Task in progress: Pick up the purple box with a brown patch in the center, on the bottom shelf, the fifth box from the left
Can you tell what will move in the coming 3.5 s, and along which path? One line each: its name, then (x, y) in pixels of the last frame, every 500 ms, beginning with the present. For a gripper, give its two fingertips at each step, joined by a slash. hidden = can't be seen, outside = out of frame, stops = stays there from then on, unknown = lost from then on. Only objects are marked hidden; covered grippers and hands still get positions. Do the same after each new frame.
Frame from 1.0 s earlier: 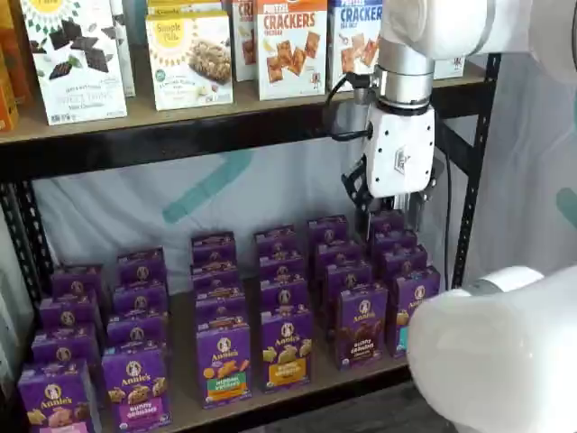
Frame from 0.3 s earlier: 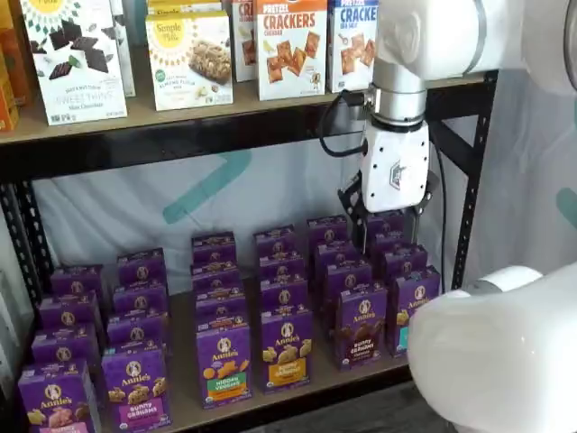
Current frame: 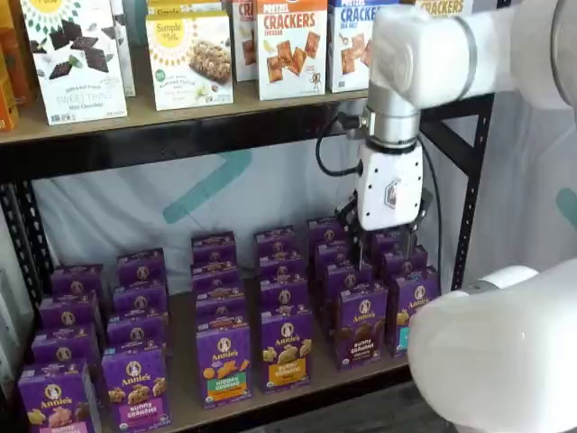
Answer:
robot gripper: (360, 270)/(408, 261) (352, 294)/(398, 285) (346, 313)/(390, 303) (342, 322)/(384, 313) (340, 321)/(381, 312) (339, 317)/(378, 308) (338, 311)/(375, 303) (337, 306)/(372, 299)

